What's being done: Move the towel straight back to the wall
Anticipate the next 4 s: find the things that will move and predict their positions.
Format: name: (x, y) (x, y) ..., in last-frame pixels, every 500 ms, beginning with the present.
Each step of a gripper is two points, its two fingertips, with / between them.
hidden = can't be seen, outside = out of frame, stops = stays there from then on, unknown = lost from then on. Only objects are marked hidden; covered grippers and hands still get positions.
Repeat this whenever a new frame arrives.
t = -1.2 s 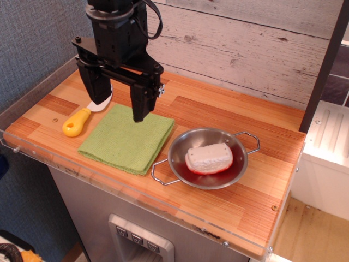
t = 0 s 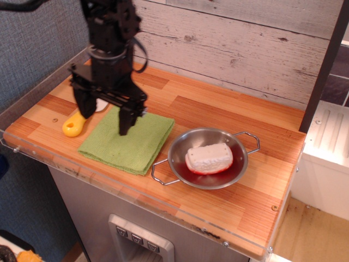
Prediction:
green towel: (128, 139) (128, 139) (132, 134) (153, 110) (169, 100) (180, 98) (187, 96) stops
black gripper: (88, 117)/(123, 134) (88, 127)/(120, 141) (99, 132)/(128, 145) (125, 111)/(153, 123) (145, 79)/(174, 91) (161, 49)/(192, 61) (167, 31)/(201, 43) (158, 32)/(197, 44) (153, 33)/(194, 45)

